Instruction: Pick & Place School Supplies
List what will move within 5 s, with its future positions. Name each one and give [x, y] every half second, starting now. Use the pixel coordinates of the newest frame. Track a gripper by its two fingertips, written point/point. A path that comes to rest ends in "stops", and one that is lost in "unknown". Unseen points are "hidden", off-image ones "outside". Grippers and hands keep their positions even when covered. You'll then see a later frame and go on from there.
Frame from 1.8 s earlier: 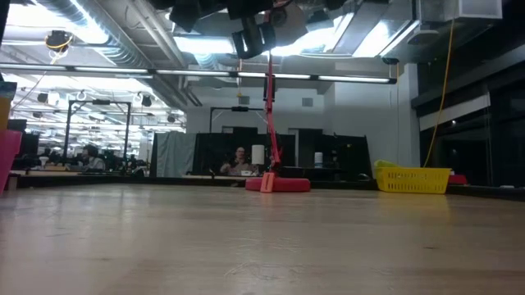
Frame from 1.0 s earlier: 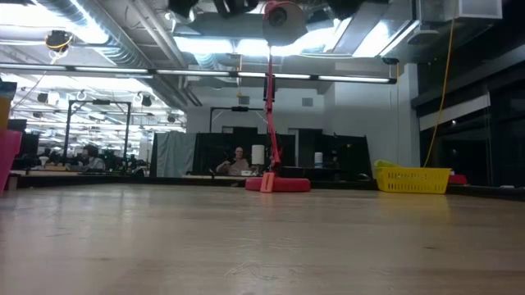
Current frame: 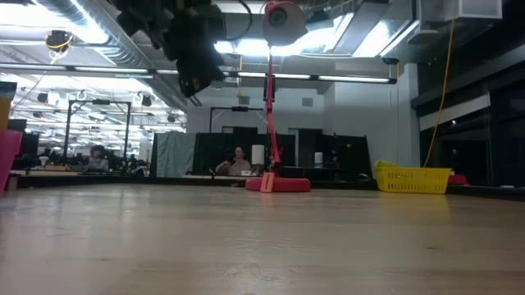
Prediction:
small orange eraser: [267, 182] [267, 182] [267, 182] [264, 183] [254, 186] [244, 188] [244, 188] [244, 188] [242, 188] [237, 188] [244, 180]
robot's left gripper: [223, 74]/[222, 61] [250, 88]/[255, 76] [262, 163]/[274, 160] [274, 174]/[287, 174] [260, 179]/[271, 179] [261, 180]/[261, 180] [249, 165]/[262, 163] [235, 180]/[255, 177] [231, 189]/[248, 187] [228, 196]/[239, 195] [234, 191]/[243, 191]

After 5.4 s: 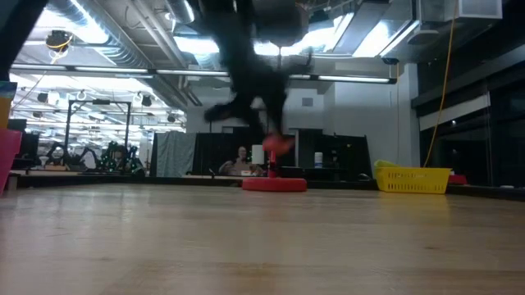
robot's left gripper: [262, 156]/[271, 153] [316, 14]/outside outside outside outside [256, 79]/[264, 54] [212, 110]/[216, 110] [221, 101]/[227, 100] [211, 38]/[210, 17] outside [135, 12]/outside
robot's right gripper: outside outside/[432, 4] outside outside outside outside outside outside outside outside/[460, 6] outside

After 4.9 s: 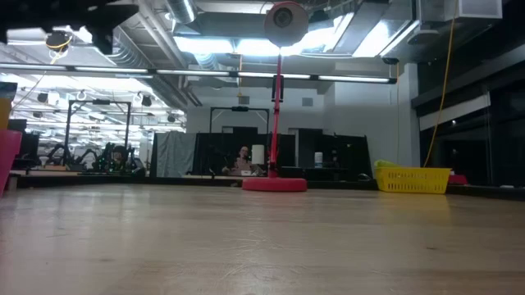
robot's left gripper: [142, 5]/outside [134, 41]/[128, 33] [140, 78]/[135, 72] stops
robot's right gripper: outside outside outside outside outside [418, 9]/[403, 21] [449, 68]/[433, 72] [443, 69]/[430, 74] [446, 60]/[433, 68] [447, 55]/[433, 63] [447, 55]/[433, 63]

